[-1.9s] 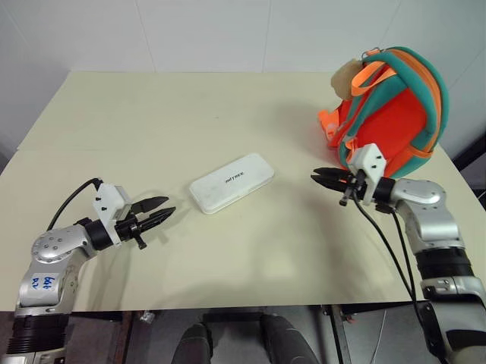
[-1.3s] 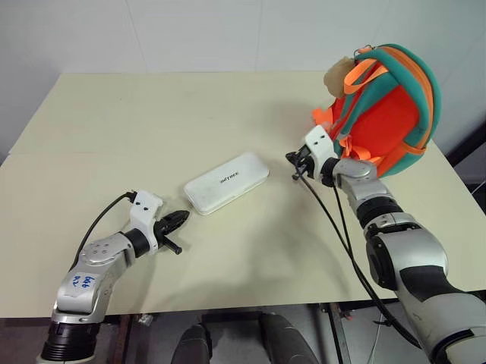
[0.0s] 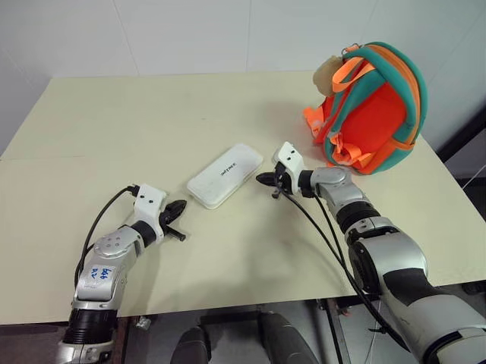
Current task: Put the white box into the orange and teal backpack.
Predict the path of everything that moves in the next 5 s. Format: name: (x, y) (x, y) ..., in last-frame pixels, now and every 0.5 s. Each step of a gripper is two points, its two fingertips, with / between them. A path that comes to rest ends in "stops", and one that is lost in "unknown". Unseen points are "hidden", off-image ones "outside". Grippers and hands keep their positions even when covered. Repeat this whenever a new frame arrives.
white box: (226, 176) (226, 176) (230, 177) (239, 180) (245, 190) (247, 200) (248, 204) stops
orange and teal backpack: (372, 110) (377, 111) (377, 111) (385, 114) (388, 115) (391, 116) stops
tan plush zipper charm: (330, 76) (334, 77) (334, 77) (342, 78) (346, 79) (348, 79) (346, 80) (350, 80) stops
left gripper: (185, 201)/(187, 202) (191, 173)/(193, 175) (205, 173)/(207, 175) (216, 176)/(218, 178) (222, 180)/(223, 182) (222, 185)/(223, 187) (207, 187)/(208, 189) (195, 207)/(197, 210) (201, 211)/(202, 213) (205, 213)/(206, 215) (206, 215)/(207, 216)
right gripper: (257, 177)/(256, 179) (238, 187)/(237, 189) (240, 190)/(239, 192) (245, 201)/(244, 203) (237, 217)/(236, 220) (223, 229)/(222, 231) (253, 224)/(252, 226) (278, 200)/(278, 202) (271, 192)/(270, 194) (262, 199)/(261, 200) (257, 204)/(256, 206)

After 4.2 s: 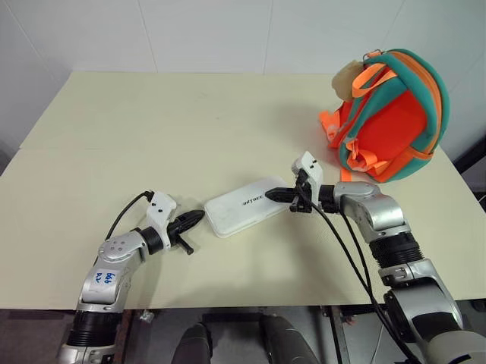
white box: (250, 205) (250, 205) (251, 205) (250, 207) (255, 206) (258, 213) (261, 218) stops
left gripper: (204, 211)/(205, 213) (205, 214)/(207, 216) (205, 215)/(207, 217) (200, 216)/(202, 219) (209, 219)/(211, 221) (211, 215)/(212, 218) (212, 215)/(213, 218) (199, 207)/(207, 214) (195, 210)/(207, 217) (203, 220)/(216, 222) (209, 227)/(223, 223)
right gripper: (266, 193)/(265, 195) (259, 202)/(258, 204) (256, 203)/(255, 206) (283, 188)/(282, 190) (298, 182)/(298, 184) (300, 202)/(299, 205) (305, 210)/(304, 212) (325, 199)/(318, 209) (328, 198)/(318, 217) (317, 204)/(308, 226) (310, 207)/(302, 230)

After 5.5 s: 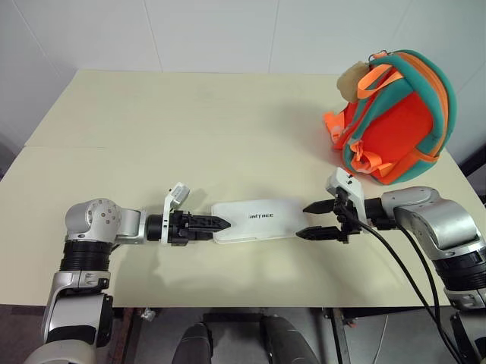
white box: (260, 221) (262, 222) (263, 220) (254, 216) (249, 213) (244, 211) (239, 209) (242, 209) (248, 209) stops
orange and teal backpack: (397, 119) (399, 120) (401, 120) (401, 120) (400, 119) (400, 117) (391, 115) (384, 135) (396, 152) (409, 157) (414, 159)
tan plush zipper charm: (354, 83) (355, 83) (358, 83) (358, 83) (358, 82) (355, 81) (345, 80) (332, 102) (340, 114) (351, 113) (353, 116)
left gripper: (216, 234)/(231, 225) (221, 234)/(235, 225) (224, 232)/(237, 224) (219, 229)/(230, 223) (216, 228)/(226, 222) (212, 227)/(222, 221) (208, 226)/(218, 220) (211, 227)/(221, 221) (217, 226)/(226, 220) stops
right gripper: (302, 211)/(295, 234) (304, 211)/(296, 235) (313, 208)/(303, 230) (412, 145)/(381, 166) (465, 121)/(423, 135) (455, 134)/(418, 145) (436, 141)/(410, 147) (423, 170)/(405, 174) (432, 191)/(416, 196) (451, 190)/(437, 195) (460, 162)/(446, 175)

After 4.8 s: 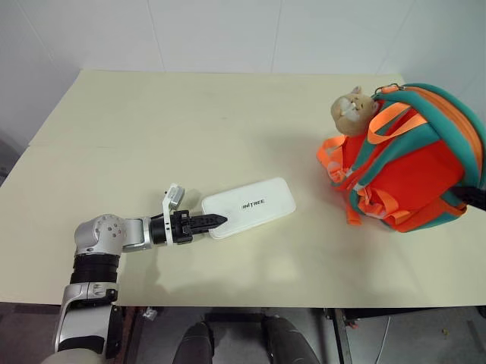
white box: (249, 208) (246, 206) (242, 207) (237, 207) (234, 207) (234, 206) (232, 204) (216, 197) (190, 187) (185, 173) (179, 115)
orange and teal backpack: (413, 158) (415, 160) (415, 160) (415, 160) (413, 160) (414, 160) (410, 155) (385, 149) (342, 152) (325, 173) (322, 175)
tan plush zipper charm: (353, 114) (354, 118) (354, 118) (353, 118) (351, 117) (353, 116) (354, 109) (325, 104) (265, 123) (266, 172) (262, 178)
left gripper: (218, 225)/(228, 219) (216, 224)/(226, 218) (212, 225)/(222, 219) (207, 226)/(217, 220) (205, 227)/(215, 221) (205, 226)/(215, 220) (203, 224)/(213, 218) (189, 217)/(198, 211) (166, 210)/(174, 204) (161, 204)/(167, 199) (148, 169)/(155, 165)
right gripper: (463, 187)/(450, 190) (456, 124)/(441, 153) (395, 161)/(382, 183) (373, 177)/(348, 192) (366, 175)/(337, 187) (372, 166)/(338, 171) (361, 155)/(331, 156) (338, 155)/(314, 156) (310, 177)/(287, 184) (333, 211)/(320, 221) (328, 213)/(315, 222)

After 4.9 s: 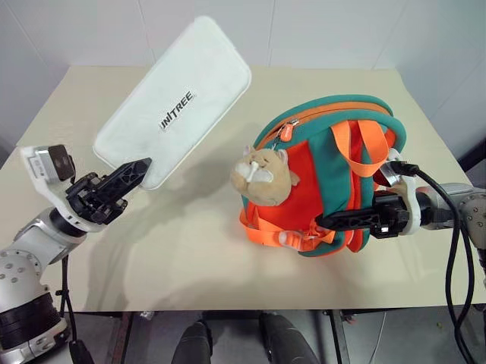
white box: (174, 105) (195, 146) (198, 161) (216, 169) (252, 166) (284, 166) (292, 167) (292, 167) (290, 167) (292, 168) hidden
tan plush zipper charm: (262, 177) (262, 181) (268, 179) (270, 183) (267, 183) (264, 182) (266, 179) (262, 177) stops
left gripper: (147, 164)/(152, 158) (154, 181)/(163, 185) (156, 177)/(166, 189) (173, 171)/(179, 188) (208, 159)/(211, 177) (242, 155)/(242, 179) (256, 151)/(252, 187) (213, 136)/(213, 174) (224, 149)/(224, 152) (244, 149)/(244, 153) (271, 158)/(271, 161)
right gripper: (330, 212)/(316, 221) (325, 213)/(311, 222) (323, 213)/(309, 223) (321, 215)/(307, 224) (318, 216)/(305, 225) (315, 217)/(301, 227) (313, 217)/(299, 226) stops

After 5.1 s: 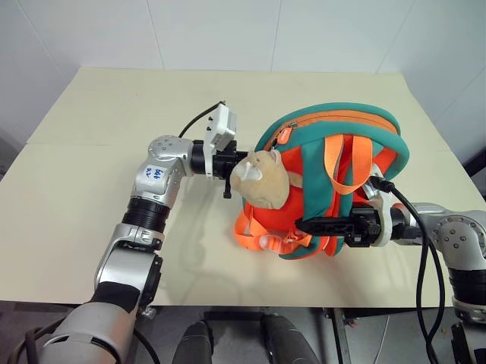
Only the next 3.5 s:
tan plush zipper charm: (260, 180) (260, 180) (263, 178) (263, 179) (245, 175) (234, 195) (226, 211) (222, 209)
left gripper: (276, 159)/(276, 163) (236, 146)/(235, 169) (243, 140)/(247, 183) (257, 158)/(262, 200) (237, 162)/(242, 182) (229, 183)/(233, 200) (223, 201)/(226, 214) (219, 196)/(221, 218)
right gripper: (309, 215)/(295, 224) (308, 215)/(295, 224) (308, 214)/(294, 223) (307, 214)/(294, 223) (306, 215)/(292, 224) (304, 215)/(291, 222) (300, 214)/(290, 220) (291, 205)/(290, 218)

